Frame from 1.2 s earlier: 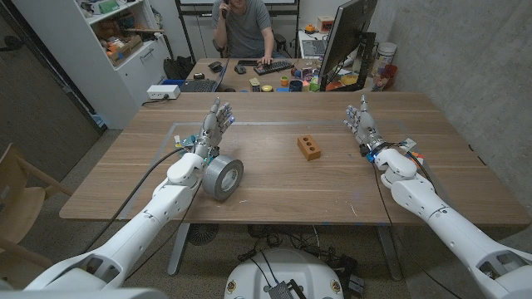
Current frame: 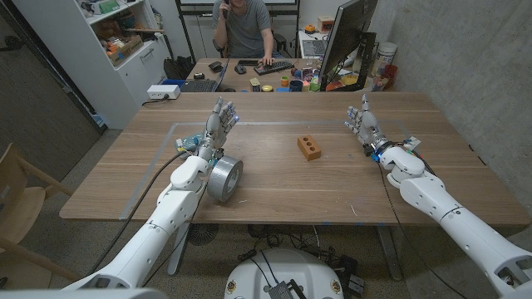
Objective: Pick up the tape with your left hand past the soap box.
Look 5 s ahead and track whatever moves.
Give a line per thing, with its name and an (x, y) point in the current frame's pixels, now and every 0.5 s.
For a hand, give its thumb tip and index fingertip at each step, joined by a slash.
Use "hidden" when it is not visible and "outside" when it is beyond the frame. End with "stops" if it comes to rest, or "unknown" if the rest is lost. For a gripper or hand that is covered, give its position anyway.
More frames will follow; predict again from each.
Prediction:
silver duct tape roll: (224, 179) (222, 178) (223, 178) (224, 177) (224, 177) (224, 177) (224, 177) (224, 177) (224, 177) (220, 176) (213, 174)
left robot hand: (221, 97)/(231, 103) (217, 91)/(227, 97) (217, 85)/(225, 93) (222, 90)/(226, 96) (228, 111)/(227, 110) (234, 131)/(227, 123) (235, 142)/(226, 131) (236, 149)/(227, 136) (237, 157)/(232, 145) (231, 165)/(234, 154) (223, 172)/(231, 160)
right robot hand: (364, 95)/(350, 108) (363, 97)/(349, 109) (361, 97)/(347, 110) (358, 98)/(345, 110) (355, 98)/(342, 110) (353, 98)/(340, 110) (355, 98)/(341, 110) (356, 97)/(343, 109) (356, 97)/(343, 109) stops

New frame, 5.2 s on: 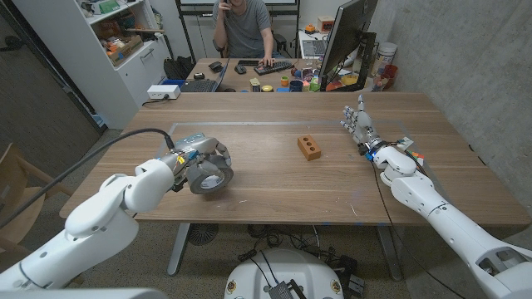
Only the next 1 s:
silver duct tape roll: (209, 174) (198, 146) (187, 119)
left robot hand: (220, 174)/(229, 163) (208, 146)/(216, 134) (196, 117)/(202, 105)

